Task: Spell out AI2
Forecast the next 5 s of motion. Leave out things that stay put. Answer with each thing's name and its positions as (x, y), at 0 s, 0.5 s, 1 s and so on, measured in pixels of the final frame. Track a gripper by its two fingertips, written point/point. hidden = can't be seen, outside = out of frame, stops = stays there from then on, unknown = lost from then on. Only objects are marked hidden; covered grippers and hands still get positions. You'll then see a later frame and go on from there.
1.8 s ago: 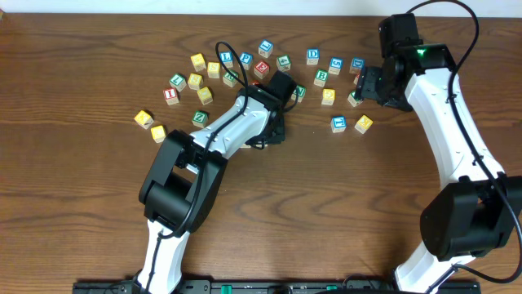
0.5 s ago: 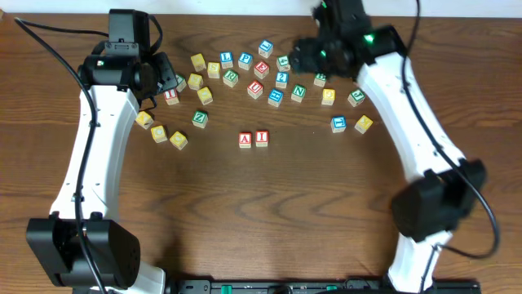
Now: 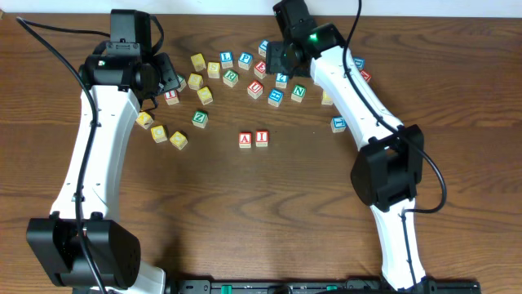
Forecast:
blue number 2 block: (281, 79) (281, 79) (281, 79) hidden hidden hidden hidden (294, 115) (288, 126) (281, 136) (278, 139)
robot's right gripper: (271, 63)/(295, 66) (273, 65)/(295, 68) (272, 72)/(293, 76) (274, 75)/(290, 78) (277, 76)/(289, 78) (280, 78)/(288, 78) (286, 63)/(294, 63) (301, 93)/(310, 93) (280, 129)/(288, 129) (276, 128)/(284, 128) (274, 137)/(283, 136)

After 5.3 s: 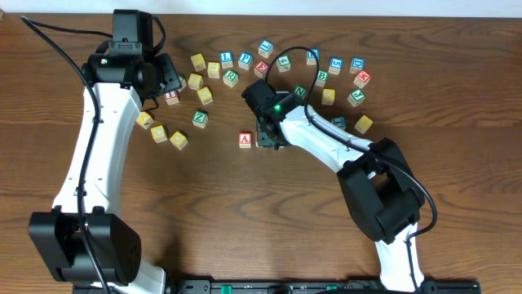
robot's left gripper: (149, 83)/(171, 76) (147, 80)/(169, 73) (192, 106)/(193, 105) (212, 129)/(213, 129) (222, 137)/(223, 137) (227, 138)/(228, 138) (233, 141)/(234, 141) stops
robot's right gripper: (272, 136)/(285, 136) (271, 127)/(287, 127) (299, 125)/(299, 125) (293, 137)/(293, 137) (293, 136)/(293, 136) (290, 139)/(290, 139) (289, 138)/(289, 138) (288, 137)/(288, 137) (281, 136)/(281, 136) stops

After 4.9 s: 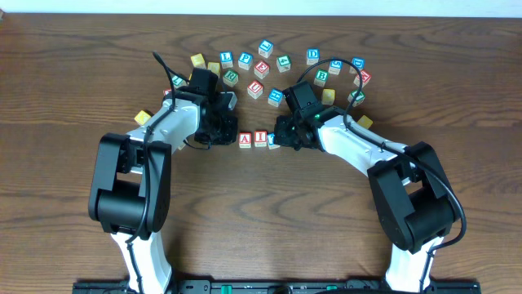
robot's left gripper: (234, 138)/(235, 138) (237, 139)/(238, 139) (246, 142)/(247, 142) (240, 139)/(241, 139) (218, 109)/(219, 109) (194, 104)/(196, 104) stops
robot's right gripper: (281, 136)/(281, 136) (281, 136)/(281, 136) (284, 136)/(284, 136) (286, 136)/(286, 136) (279, 110)/(279, 110) (263, 122)/(263, 122) (261, 125)/(261, 125) (262, 126)/(262, 126) (262, 127)/(262, 127) (276, 119)/(276, 119) (270, 118)/(270, 118)

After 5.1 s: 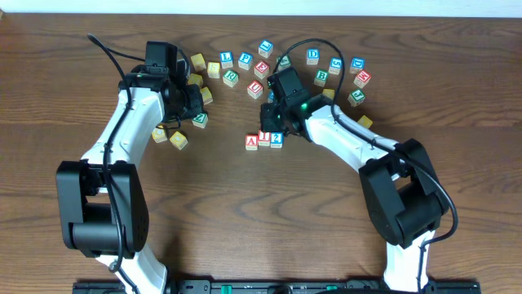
robot's left gripper: (194, 108)/(195, 108) (194, 108)/(195, 108) (194, 108)/(195, 108) (194, 108)/(195, 108) (194, 108)/(195, 108) (194, 108)/(195, 108) (194, 108)/(195, 108) (194, 108)/(195, 108) (194, 106)/(195, 106) (200, 108)/(201, 108) (206, 108)/(207, 108)
robot's right gripper: (268, 119)/(268, 119) (264, 121)/(264, 121) (264, 122)/(264, 122) (263, 124)/(263, 124) (262, 126)/(262, 126) (261, 127)/(261, 127) (261, 128)/(261, 128) (261, 128)/(261, 128) (257, 122)/(260, 120) (281, 103)/(281, 103) (276, 119)/(276, 119)

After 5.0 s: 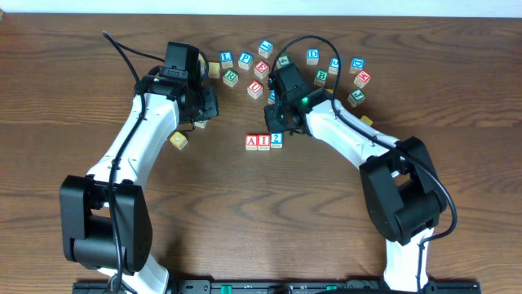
robot's right gripper: (276, 119)/(276, 119) (275, 123)/(275, 123) (278, 125)/(278, 125) (276, 126)/(276, 126) (275, 127)/(275, 127) (275, 129)/(275, 129) (271, 126)/(271, 126) (295, 128)/(295, 128) (290, 135)/(290, 135) (286, 135)/(286, 135) (281, 134)/(281, 134)

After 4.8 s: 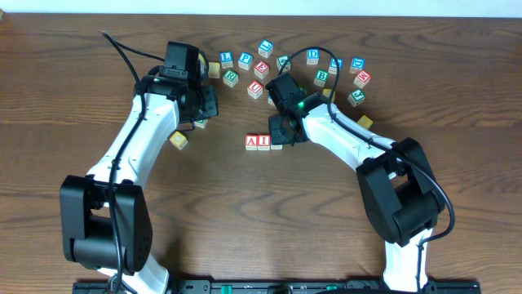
robot's left gripper: (206, 107)/(207, 107) (206, 107)/(207, 107) (155, 81)/(177, 78) (132, 90)/(176, 83) stops
robot's right gripper: (284, 134)/(284, 134) (281, 133)/(281, 133) (313, 94)/(332, 94) (378, 96)/(428, 105) (388, 114)/(440, 122) (415, 102)/(470, 115) (416, 138)/(466, 149) (407, 148)/(452, 156) (392, 159)/(434, 166) (385, 163)/(425, 168) (384, 163)/(425, 168)

